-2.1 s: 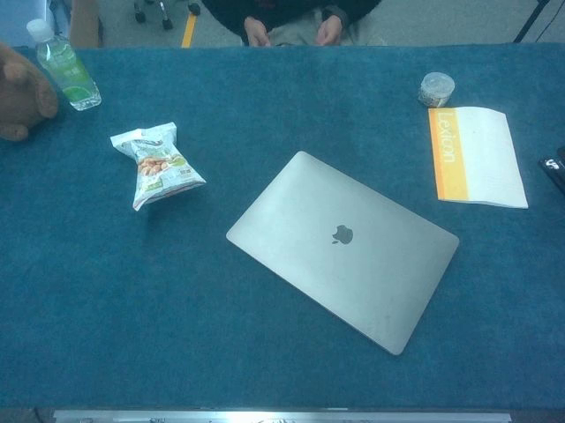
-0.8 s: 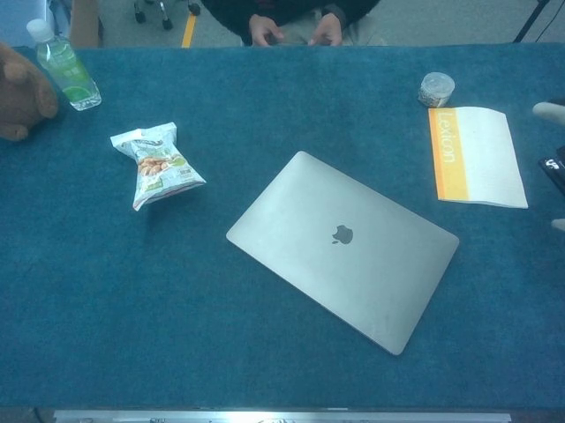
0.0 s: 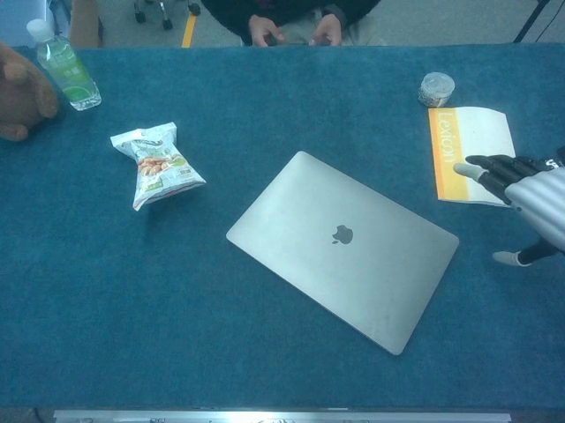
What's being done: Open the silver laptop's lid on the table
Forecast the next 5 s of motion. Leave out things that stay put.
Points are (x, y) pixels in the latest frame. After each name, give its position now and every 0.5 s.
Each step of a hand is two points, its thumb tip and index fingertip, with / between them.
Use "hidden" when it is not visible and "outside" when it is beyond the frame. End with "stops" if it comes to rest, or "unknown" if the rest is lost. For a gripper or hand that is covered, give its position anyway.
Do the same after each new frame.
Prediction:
silver laptop: (343, 249) (343, 249) (342, 248) (339, 247) (317, 237) (301, 225) (290, 218) stops
right robot hand: (495, 256)/(456, 167) (475, 257)/(437, 173) (465, 254)/(428, 174) (456, 244)/(419, 174) (429, 224)/(396, 157) (407, 198)/(377, 133) (387, 172)/(362, 107) (373, 153)/(350, 84) (375, 180)/(344, 100) (401, 253)/(352, 167) (383, 291)/(328, 214)
human hand on the left: (282, 39)/(267, 48) (281, 41)/(265, 48) (279, 43)/(265, 48) (286, 41)/(267, 48) (296, 40)/(275, 47) (231, 45)/(218, 52) outside outside outside outside outside
human hand on the right: (312, 43)/(329, 48) (316, 41)/(330, 48) (316, 42)/(330, 48) (316, 41)/(330, 48) (315, 41)/(330, 48) (320, 41)/(333, 47) (358, 44)/(366, 50) (348, 44)/(357, 50) (345, 44)/(354, 50) (345, 45)/(354, 50) (358, 43)/(368, 49)

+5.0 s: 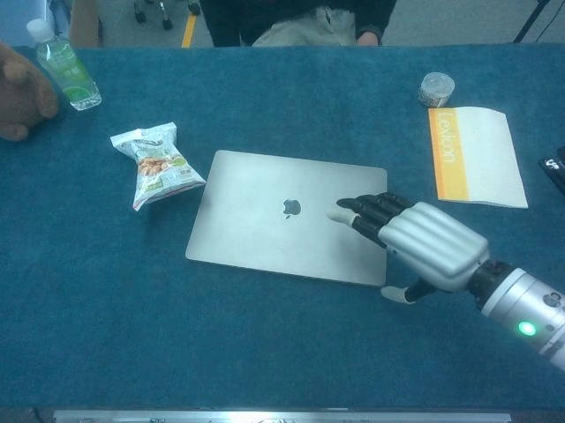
silver laptop: (290, 218) (290, 218) (292, 216) (294, 211) (294, 211) (294, 211) (293, 209) (292, 200) (290, 190) (289, 179) (289, 175)
white snack bag: (157, 164) (157, 164) (157, 164) (157, 164) (157, 164) (157, 164) (157, 164) (156, 163) (155, 162) (152, 158) (153, 150)
right robot hand: (383, 291)/(328, 214) (365, 292)/(313, 219) (361, 285)/(310, 213) (358, 275)/(308, 203) (319, 274)/(266, 200) (293, 273)/(239, 202) (285, 269)/(233, 203) (279, 254)/(228, 197) (276, 231)/(223, 178) (274, 208)/(219, 154) (277, 190)/(222, 135)
human hand on the left: outside (256, 32)/(250, 44) (257, 15)/(253, 34) (262, 21)/(256, 33) (265, 23)/(257, 32) (263, 34)/(256, 40) (261, 34)/(254, 41) (258, 44)/(249, 48) (255, 44)/(245, 48) (266, 36)/(256, 48) outside
human hand on the right: (358, 43)/(368, 49) (381, 42)/(392, 48) (379, 31)/(387, 41) (366, 8)/(371, 27) (356, 3)/(359, 12) (350, 2)/(356, 8) (357, 5)/(363, 19) (367, 15)/(373, 37) (372, 20)/(380, 32) outside outside

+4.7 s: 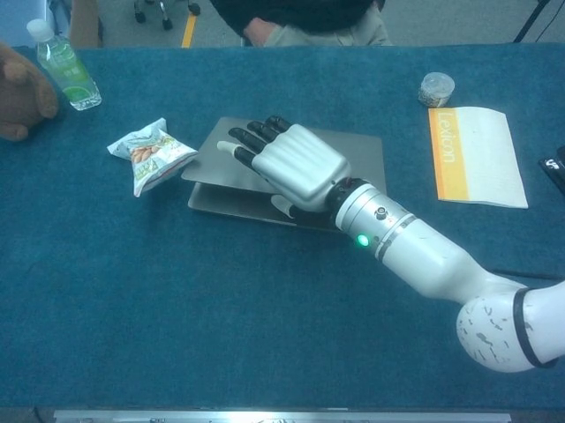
silver laptop: (289, 176) (289, 173) (290, 171) (289, 171) (289, 172) (289, 173) (289, 174) (289, 173) (294, 150) (298, 128) (301, 117)
white snack bag: (151, 156) (154, 147) (155, 141) stops
right robot hand: (274, 199)/(219, 145) (279, 184)/(223, 128) (282, 172)/(226, 115) (282, 165)/(226, 108) (283, 160)/(226, 101) (284, 155)/(226, 94) (282, 151)/(224, 90) (292, 139)/(237, 77) (324, 93)/(275, 25) (363, 48)/(318, 0) (402, 20)/(359, 0)
left robot hand: outside outside (25, 291)/(93, 217) (78, 289)/(151, 229) (118, 277)/(189, 226) (148, 266)/(215, 219) (163, 263)/(226, 219) (162, 264)/(224, 222) stops
human hand on the left: (273, 31)/(263, 47) outside outside (266, 21)/(256, 39) (269, 24)/(259, 43) (267, 31)/(259, 45) (266, 32)/(257, 46) (266, 32)/(257, 46) (266, 32)/(257, 46) outside outside

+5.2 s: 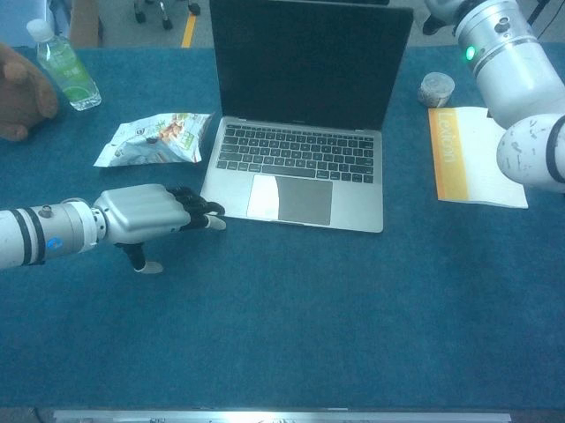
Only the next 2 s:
right robot hand: (418, 12)/(374, 0) (397, 11)/(362, 0) (499, 34)/(472, 0) outside outside
left robot hand: (161, 268)/(224, 226) (155, 252)/(217, 204) (68, 182)/(104, 102) outside outside

